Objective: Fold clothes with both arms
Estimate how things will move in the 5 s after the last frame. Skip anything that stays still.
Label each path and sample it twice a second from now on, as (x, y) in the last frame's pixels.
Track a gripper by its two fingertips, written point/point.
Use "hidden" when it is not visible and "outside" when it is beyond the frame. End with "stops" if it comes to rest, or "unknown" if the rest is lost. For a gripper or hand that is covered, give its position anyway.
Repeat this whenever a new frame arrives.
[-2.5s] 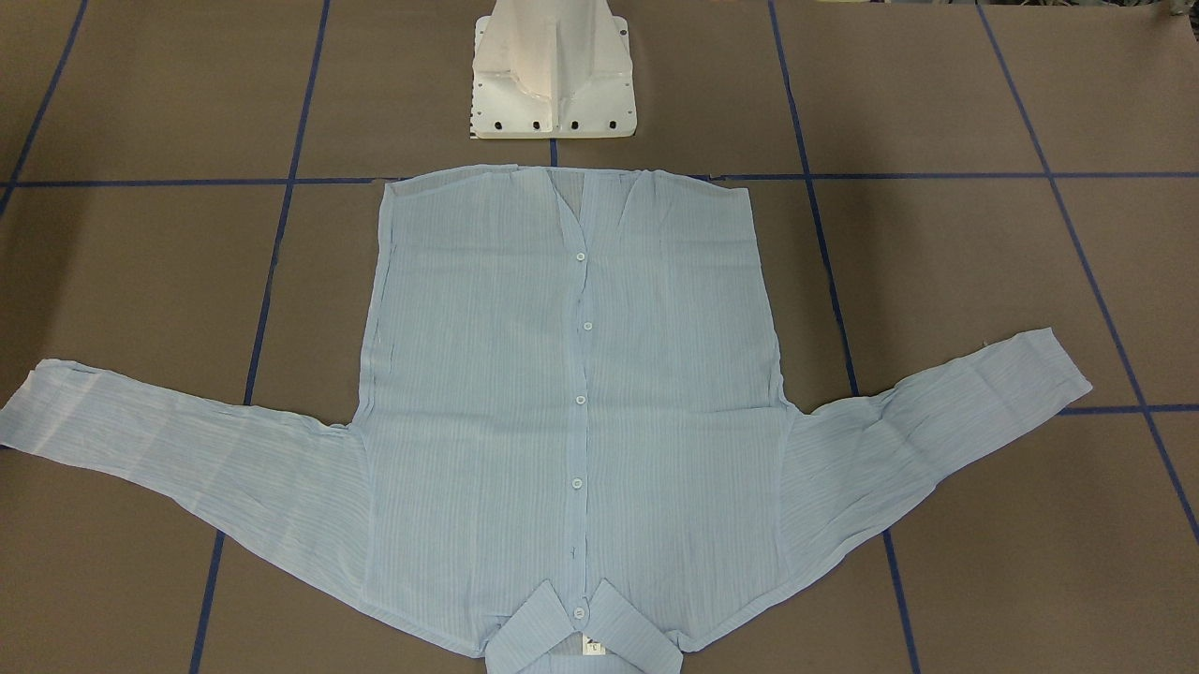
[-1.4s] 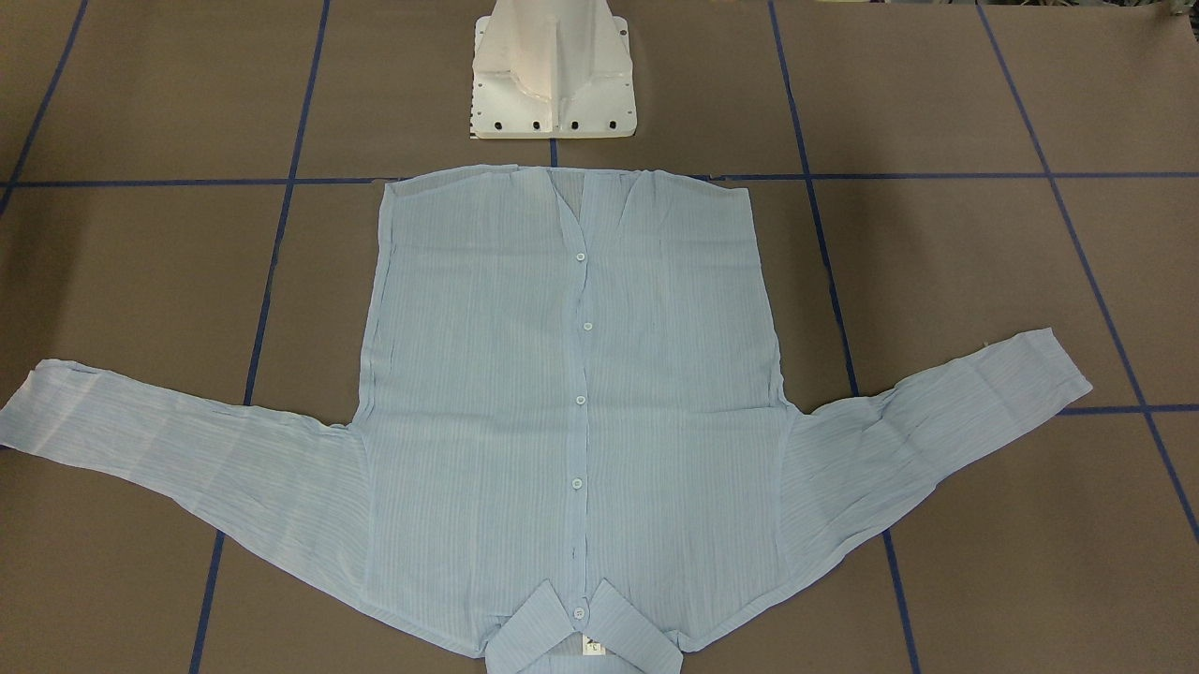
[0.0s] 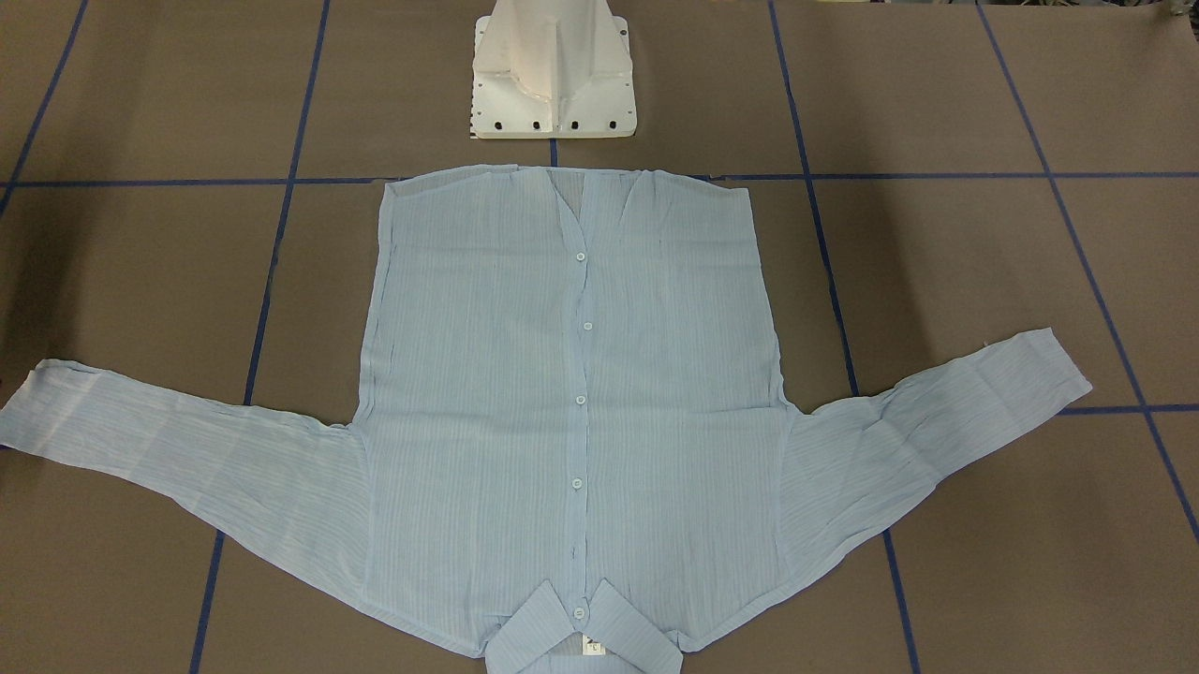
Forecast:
robot's right gripper: (0, 391)/outside (21, 396)/outside (26, 400)/outside (28, 408)/outside (24, 410)/outside (23, 411)/outside (22, 414)/outside (11, 420)/(4, 422) (14, 419)/(1, 422) (28, 414)/outside (25, 418)/outside

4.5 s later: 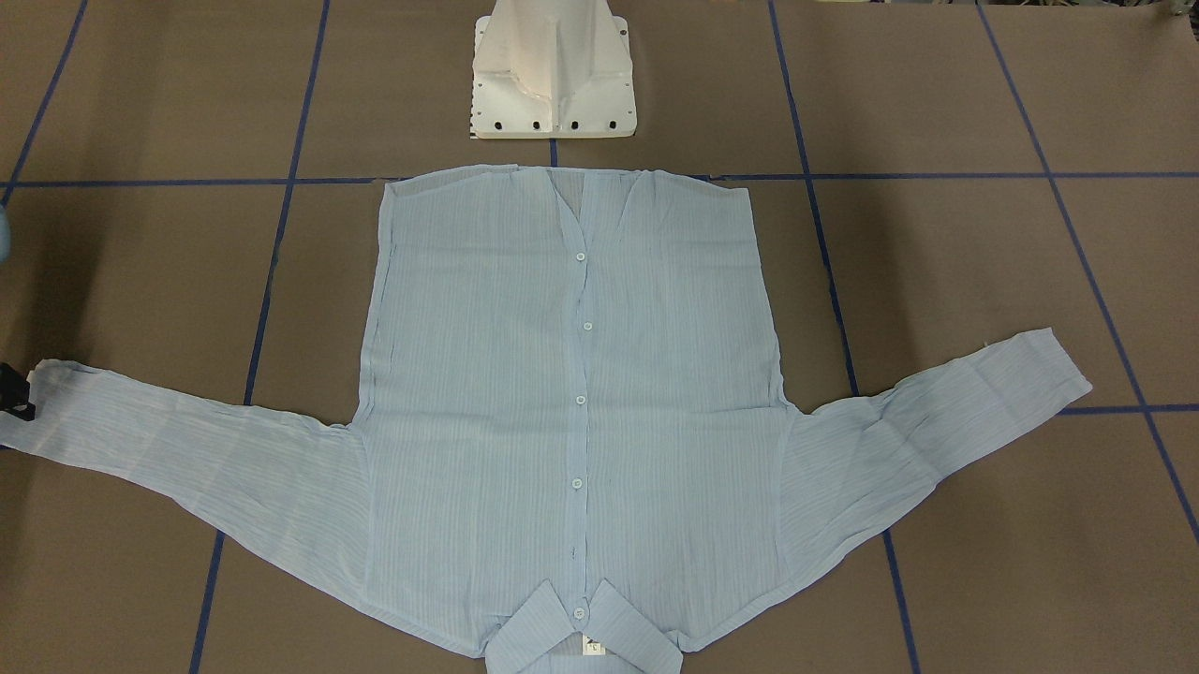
robot's right gripper: (28, 414)/outside (25, 418)/outside (21, 425)/outside (16, 427)/outside (10, 429)/outside (4, 431)/outside outside outside outside (13, 425)/outside (10, 424)/outside

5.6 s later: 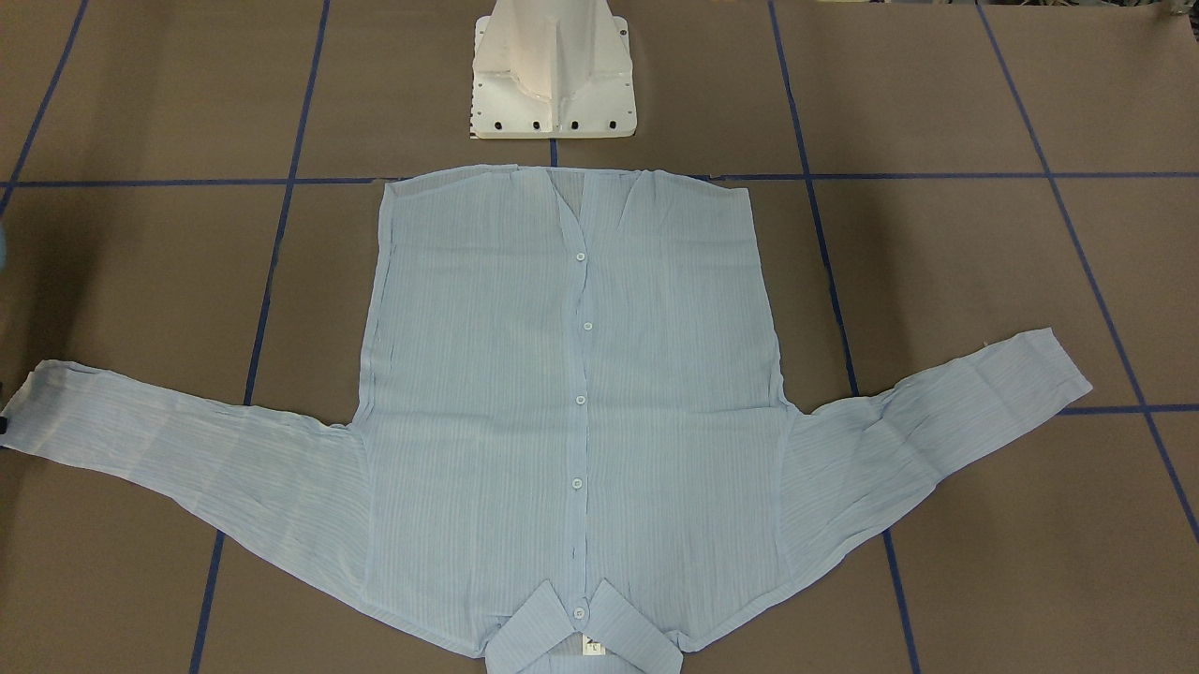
light blue button-up shirt: (560, 423) (560, 423) (563, 423) (575, 423) (591, 422) (606, 421) (612, 420) stops
robot's right gripper: outside outside outside (95, 410)/(95, 410) (325, 392)/(325, 393) (478, 416)/(477, 416) (595, 452)/(595, 452) (659, 447)/(659, 447) (674, 453)/(673, 453) (703, 452)/(677, 462) (710, 442)/(635, 463)

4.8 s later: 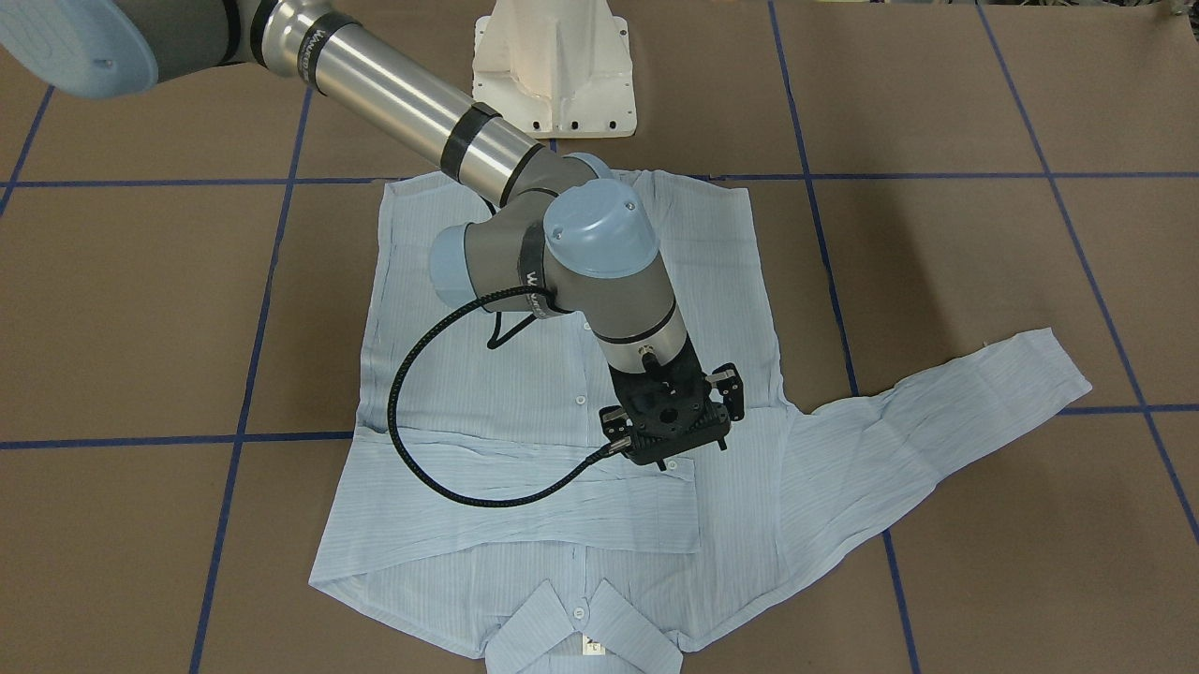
robot's left gripper: outside outside/(1177, 348) (1147, 345)/(1096, 350) (1113, 346)/(1067, 356) (1085, 346)/(1041, 357) (1072, 339)/(1025, 353) (1075, 333)/(1029, 348) stops
robot's right gripper: (717, 448)/(660, 467) (674, 434)/(593, 449) (569, 422)/(485, 429) (460, 385)/(375, 395) (442, 379)/(358, 391) stops

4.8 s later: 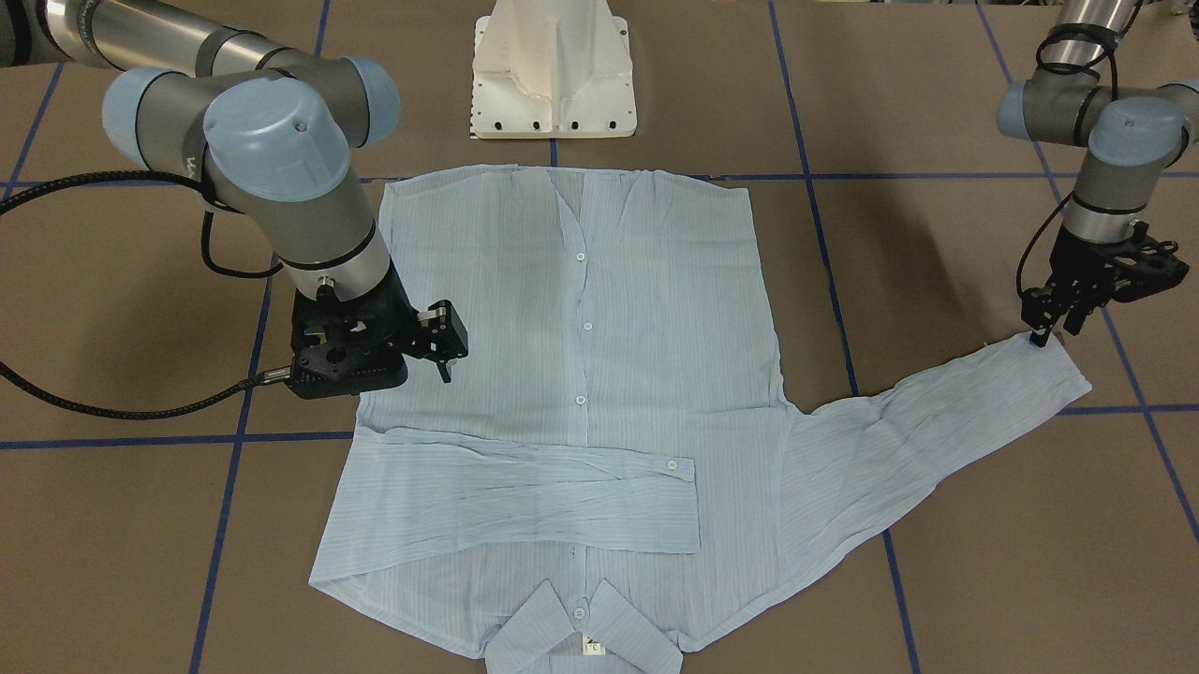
light blue button-up shirt: (616, 419) (616, 419) (617, 419) (617, 419) (615, 419) (612, 419) (603, 419) (589, 418) (577, 417) stops
robot's left gripper: (1069, 334)/(1037, 345) (1064, 334)/(1035, 344) (1059, 337)/(1037, 344) (1049, 340)/(1046, 341) (1040, 341)/(1039, 341) (1005, 362)/(1004, 362) (913, 406)/(911, 407) (726, 449)/(724, 449) (570, 410)/(568, 410) (531, 369)/(529, 369) (525, 370)/(524, 371)
robot's right gripper: (442, 378)/(359, 390) (441, 379)/(358, 390) (440, 379)/(357, 390) (440, 379)/(357, 390) (438, 379)/(355, 390) (425, 376)/(343, 386) (375, 365)/(292, 373) (322, 363)/(240, 371) (314, 363)/(232, 370) (314, 363)/(232, 370) (291, 352)/(209, 360)

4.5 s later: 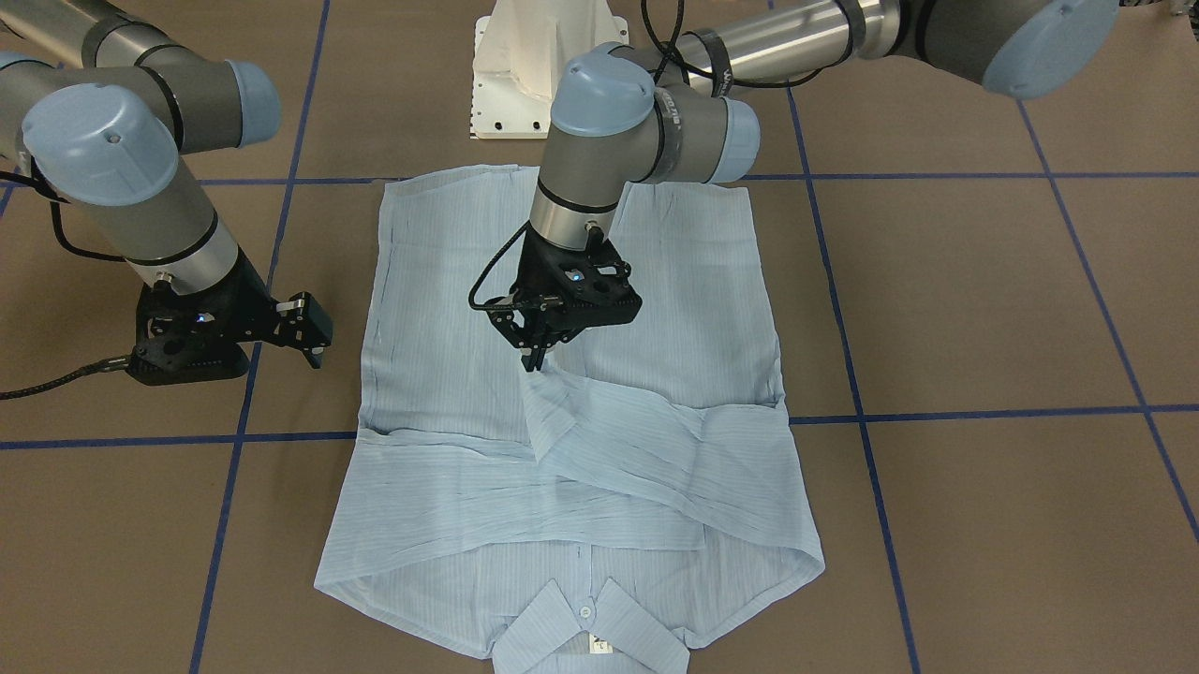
robot's left gripper: (531, 369)/(529, 370) (525, 370)/(524, 370) (501, 366)/(494, 366) (504, 343)/(452, 334) (583, 335)/(521, 322) (684, 318)/(621, 304) (765, 250)/(703, 231) (818, 245)/(756, 232) (817, 226)/(759, 213) (813, 222)/(756, 209) (804, 220)/(746, 206)
robot's right gripper: (314, 363)/(232, 370) (291, 352)/(210, 360) (206, 342)/(122, 352) (155, 340)/(68, 354) (171, 336)/(85, 348) (245, 322)/(166, 330) (310, 302)/(237, 308) (357, 276)/(288, 281) (396, 248)/(331, 254) (423, 220)/(362, 224) (420, 202)/(362, 204)

